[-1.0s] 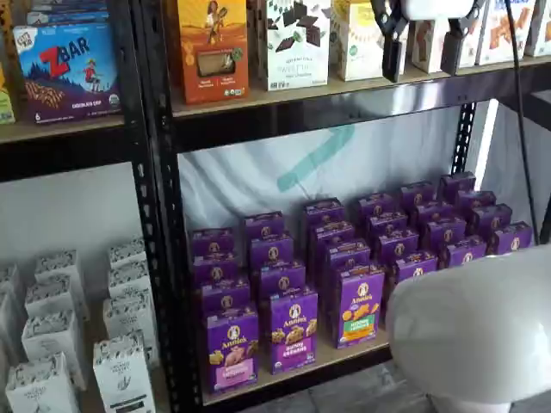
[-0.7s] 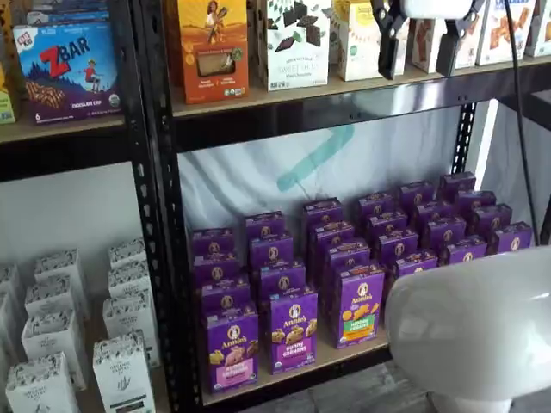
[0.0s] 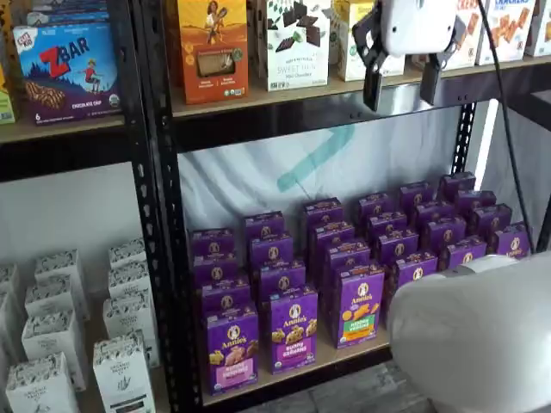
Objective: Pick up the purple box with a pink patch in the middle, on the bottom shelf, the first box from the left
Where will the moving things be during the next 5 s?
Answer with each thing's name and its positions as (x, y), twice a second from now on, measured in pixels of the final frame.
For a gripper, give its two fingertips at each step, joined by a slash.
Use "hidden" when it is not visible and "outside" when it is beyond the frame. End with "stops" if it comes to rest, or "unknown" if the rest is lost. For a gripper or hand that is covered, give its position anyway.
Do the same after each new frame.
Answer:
white gripper with black fingers: (373, 110)/(430, 105) (352, 159)/(406, 155) (335, 212)/(385, 207) (325, 254)/(373, 247) (316, 298)/(362, 288) (308, 318)/(352, 307) (299, 332)/(343, 319) (290, 341)/(333, 328) (278, 333)/(319, 322) (266, 325)/(305, 315) (257, 319)/(294, 310)

